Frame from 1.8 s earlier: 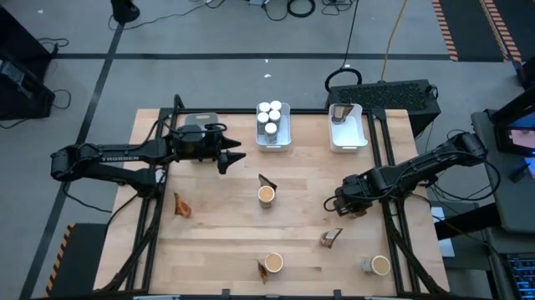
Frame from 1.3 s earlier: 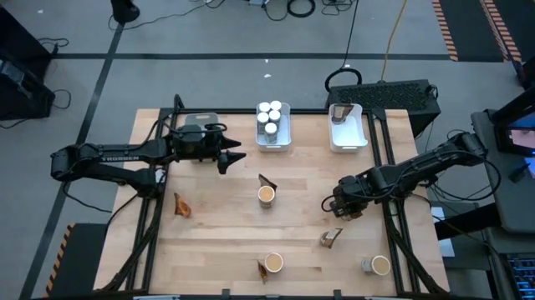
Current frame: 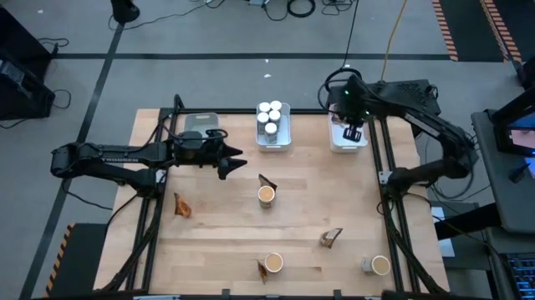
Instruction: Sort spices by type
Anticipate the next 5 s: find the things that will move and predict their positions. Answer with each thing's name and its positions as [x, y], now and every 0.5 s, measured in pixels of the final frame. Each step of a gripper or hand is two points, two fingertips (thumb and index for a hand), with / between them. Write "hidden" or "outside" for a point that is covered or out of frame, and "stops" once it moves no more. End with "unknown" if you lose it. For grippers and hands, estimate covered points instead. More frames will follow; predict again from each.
operator's hand: outside outside [390, 297]/[398, 292] [388, 296]/[395, 289] [384, 292]/[389, 283] [382, 291]/[387, 280] [394, 295]/[401, 288] outside outside outside outside
robot's left gripper: [243, 153]/[248, 162] [243, 154]/[248, 163] [243, 153]/[248, 162] [243, 153]/[248, 162] [243, 153]/[248, 162] [243, 153]/[248, 162] [243, 153]/[248, 162] [243, 152]/[248, 162] [243, 152]/[247, 163] [245, 158]/[247, 171] [246, 164]/[245, 177]
robot's right gripper: [348, 120]/[348, 120] [346, 119]/[346, 118] [343, 124]/[343, 124] [341, 124]/[341, 124] [339, 127]/[339, 125] [345, 125]/[345, 120] [352, 113]/[352, 108] [350, 113]/[352, 107] [331, 176]/[330, 170] [335, 206]/[340, 205] [342, 236]/[348, 237]

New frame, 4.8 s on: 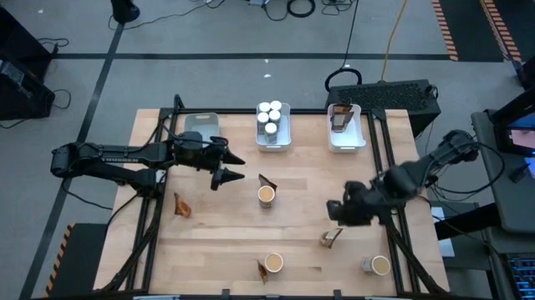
brown spice pouch with pale label: [330, 238] hidden hidden hidden hidden hidden [320, 231] [319, 204] [326, 161] [338, 127] [339, 126]
robot's left gripper: [245, 164]/[245, 177] [246, 164]/[245, 177] [245, 167]/[244, 180] [245, 167]/[244, 180] [245, 167]/[244, 180] [245, 167]/[244, 180] [245, 168]/[243, 181] [245, 168]/[244, 181] [245, 163]/[246, 174] [244, 152]/[248, 161] [243, 150]/[248, 159]
robot's right gripper: [339, 225]/[346, 226] [335, 239]/[342, 240] [333, 236]/[340, 237] [328, 235]/[335, 236] [326, 233]/[332, 234] [320, 233]/[325, 233] [323, 231]/[324, 231] [323, 210]/[323, 210] [330, 151]/[330, 151] [341, 121]/[341, 121] [344, 125]/[344, 124]

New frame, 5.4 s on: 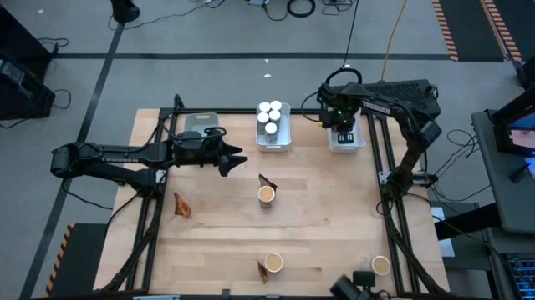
robot's left gripper: [243, 150]/[248, 159] [243, 150]/[248, 159] [243, 150]/[248, 159] [243, 150]/[248, 159] [243, 151]/[248, 159] [244, 152]/[248, 160] [244, 158]/[248, 168] [234, 177]/[237, 190] [231, 175]/[233, 190] [225, 175]/[227, 190] [200, 171]/[206, 185]
robot's right gripper: [344, 130]/[344, 130] [341, 131]/[341, 130] [342, 132]/[342, 128] [347, 133]/[347, 128] [341, 113]/[341, 107] [309, 121]/[310, 115] [277, 158]/[278, 152] [264, 176]/[267, 171] [263, 177]/[267, 172] stops

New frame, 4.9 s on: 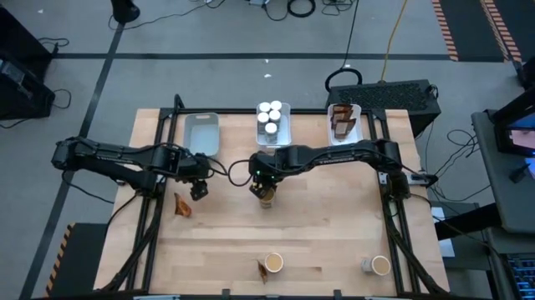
robot's left gripper: [200, 171]/[206, 184] [198, 173]/[204, 186] [198, 173]/[205, 186] [200, 173]/[206, 186] [200, 173]/[207, 186] [209, 173]/[216, 186] [213, 173]/[221, 185] [216, 173]/[224, 183] stops
robot's right gripper: [261, 180]/[265, 175] [263, 180]/[266, 176] [265, 181]/[265, 180] [266, 176]/[266, 176] [285, 158]/[285, 158] [320, 126]/[320, 126] [340, 129]/[340, 129] [337, 134]/[337, 134] [336, 140]/[336, 140] [335, 139]/[335, 138] [339, 136]/[339, 131]

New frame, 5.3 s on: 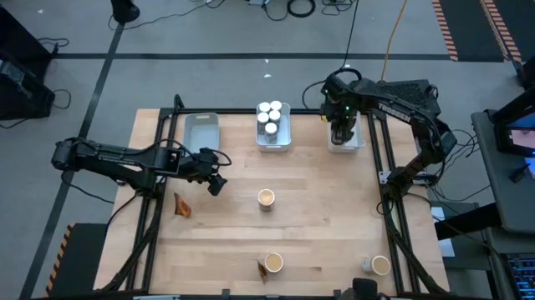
orange spice pouch: [182, 207] [182, 207] [182, 207] [182, 207] [182, 207] [182, 207] [202, 191] [226, 171] [252, 157] [278, 164] [275, 170]
robot's left gripper: [218, 172]/[227, 181] [218, 171]/[227, 181] [216, 181]/[224, 191] [165, 191]/[180, 197] [171, 202]/[187, 206] [175, 206]/[190, 210] [183, 208]/[184, 208] [218, 192]/[218, 192] [248, 155]/[248, 155] [273, 159]/[273, 159] [273, 163]/[273, 163]
robot's right gripper: [336, 127]/[337, 120] [319, 128]/[320, 120] [299, 155]/[298, 146] [292, 156]/[290, 146] [294, 157]/[291, 147] [296, 157]/[293, 148] [296, 157]/[293, 148] [300, 160]/[299, 150] [314, 165]/[314, 157] [332, 156]/[335, 147] [336, 158]/[339, 150]

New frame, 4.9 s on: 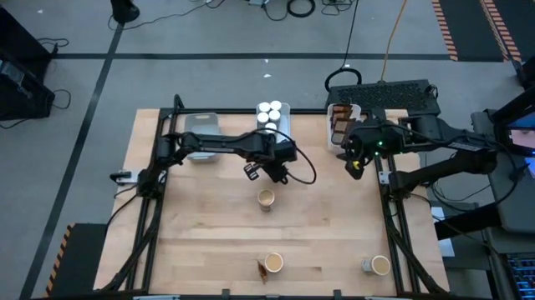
robot's left gripper: [273, 162]/[273, 162] [274, 165]/[273, 165] [277, 161]/[270, 167] [277, 149]/[271, 157] [247, 125]/[247, 137] [217, 135]/[220, 146] [223, 144]/[225, 156] [225, 144]/[227, 155] [226, 143]/[228, 155] stops
robot's right gripper: [337, 156]/[341, 148] [332, 160]/[335, 152] [332, 160]/[335, 152] [331, 161]/[334, 152] [318, 149]/[320, 139] [284, 144]/[286, 136] [274, 163]/[278, 158] [273, 167]/[277, 161] [273, 169]/[273, 169] [291, 169]/[291, 169] [289, 164]/[289, 164]

